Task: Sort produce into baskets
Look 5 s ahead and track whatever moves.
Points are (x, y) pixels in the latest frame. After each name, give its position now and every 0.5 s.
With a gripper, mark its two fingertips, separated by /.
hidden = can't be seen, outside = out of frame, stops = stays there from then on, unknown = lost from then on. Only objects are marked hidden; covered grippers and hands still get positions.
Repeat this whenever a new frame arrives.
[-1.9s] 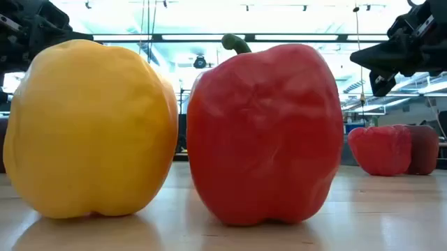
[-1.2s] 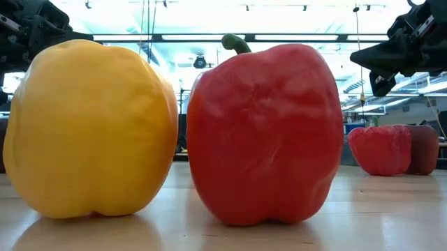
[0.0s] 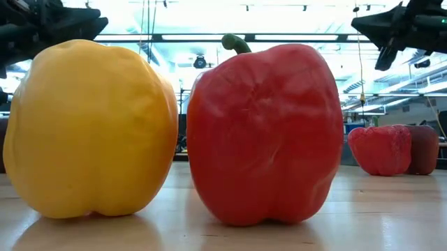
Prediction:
red apple: (416, 149) (416, 149) (416, 149) (416, 149) (415, 149) (380, 115) (347, 99) hidden hidden hidden hidden
robot's left gripper: (107, 20)/(100, 13) (131, 67)/(129, 58) (143, 76)/(142, 65) (144, 86)/(143, 77) (144, 87)/(142, 78) (144, 88)/(143, 77) (144, 89)/(143, 78) (142, 96)/(141, 87) (141, 99)/(140, 92) (156, 86)/(160, 76) (193, 101)/(205, 98)
robot's right gripper: (352, 21)/(351, 24) (337, 63)/(336, 73) (384, 83)/(380, 92) (415, 110)/(400, 115) (420, 149)/(408, 148) (395, 118)/(391, 119) (348, 102)/(359, 99) (341, 139)/(354, 137) (334, 144)/(350, 141) (321, 107)/(339, 109) (292, 77)/(301, 89)

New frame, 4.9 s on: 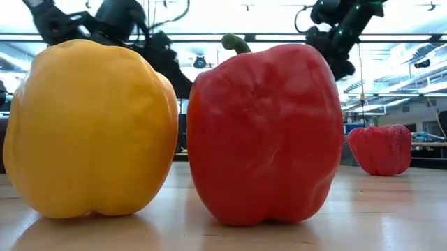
robot's left gripper: (190, 96)/(201, 92) (192, 98)/(206, 94) (193, 109)/(204, 101) (185, 114)/(197, 111) (187, 109)/(199, 105) (190, 102)/(202, 98) (190, 102)/(202, 98) (189, 105)/(200, 101) (187, 107)/(198, 104) (188, 102)/(198, 99) (188, 101)/(199, 97)
robot's right gripper: (304, 82)/(316, 91) (240, 71)/(244, 82) (227, 116)/(237, 120) (230, 125)/(236, 127) (226, 127)/(231, 130) (225, 137)/(232, 138) (235, 119)/(241, 122) (293, 94)/(303, 96) (339, 110)/(356, 111) (337, 130)/(356, 131) (334, 137)/(354, 139)

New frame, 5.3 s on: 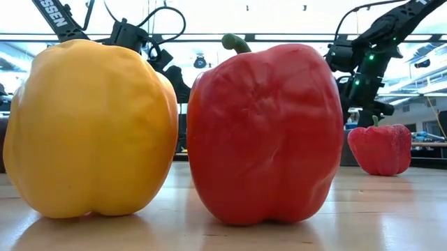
robot's left gripper: (188, 100)/(199, 96) (188, 101)/(199, 98) (189, 113)/(192, 98) (148, 79)/(139, 53) (39, 124)/(36, 115) (30, 129)/(17, 115) (18, 148)/(9, 142) (88, 95)/(84, 86) (158, 113)/(158, 109) (234, 117)/(234, 115) (268, 139)/(267, 139)
robot's right gripper: (333, 136)/(355, 138) (316, 98)/(333, 108) (288, 71)/(298, 86) (251, 67)/(258, 85) (229, 78)/(236, 96) (222, 78)/(230, 98) (221, 78)/(232, 99) (234, 66)/(246, 90) (271, 71)/(288, 89) (311, 95)/(329, 104) (333, 111)/(352, 113)

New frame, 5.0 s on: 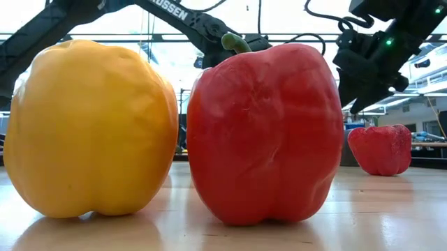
dark red apple: hidden hidden hidden hidden hidden hidden hidden hidden (255, 31) (244, 31) (242, 38)
robot's left gripper: (268, 139)/(267, 139) (273, 143)/(274, 143) (255, 121)/(253, 116) (210, 102)/(208, 93) (179, 111)/(179, 107) (174, 122)/(174, 119) (181, 118)/(182, 114) (203, 101)/(205, 90) (231, 50)/(234, 35) (246, 48)/(247, 30) (246, 43)/(247, 32)
robot's right gripper: (333, 111)/(352, 113) (325, 107)/(343, 111) (283, 95)/(294, 100) (259, 115)/(262, 119) (257, 130)/(249, 129) (255, 145)/(248, 141) (260, 152)/(255, 149) (237, 95)/(238, 98) (252, 22)/(253, 35) (241, 15)/(243, 29) (241, 15)/(243, 31)

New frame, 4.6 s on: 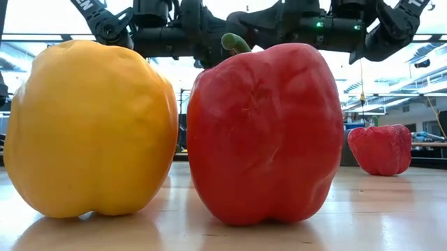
dark red apple: (242, 31) (242, 40) (242, 48) hidden hidden hidden (340, 76) (357, 117) (353, 130) hidden hidden
robot's left gripper: (246, 46)/(247, 29) (246, 46)/(246, 36) (243, 66)/(244, 58) (244, 65)/(245, 57) (244, 64)/(245, 56) (233, 87)/(237, 78) (233, 88)/(236, 79) (234, 89)/(236, 78) (232, 93)/(235, 82) (225, 107)/(226, 100) (225, 106)/(226, 100)
robot's right gripper: (241, 17)/(242, 31) (241, 17)/(243, 33) (250, 27)/(256, 45) (239, 28)/(240, 49) (240, 39)/(241, 55) (284, 48)/(283, 58) (334, 76)/(343, 77) (347, 115)/(361, 114) (342, 128)/(359, 126) (337, 141)/(356, 140) (330, 139)/(352, 138)

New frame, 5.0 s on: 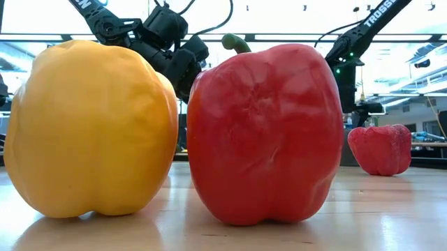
robot's left gripper: (225, 106)/(226, 100) (225, 108)/(225, 101) (226, 104)/(228, 96) (225, 107)/(226, 99) (224, 109)/(225, 101) (206, 87)/(203, 76) (153, 90)/(139, 72) (87, 75)/(65, 34) outside outside outside
robot's right gripper: (330, 139)/(352, 138) (325, 122)/(350, 121) (332, 123)/(347, 122) (338, 137)/(339, 137) (340, 136)/(342, 135) (320, 101)/(323, 102) (281, 95)/(284, 97) (247, 47)/(248, 50) (219, 61)/(222, 65) (213, 14)/(217, 27) (216, 5)/(224, 29)

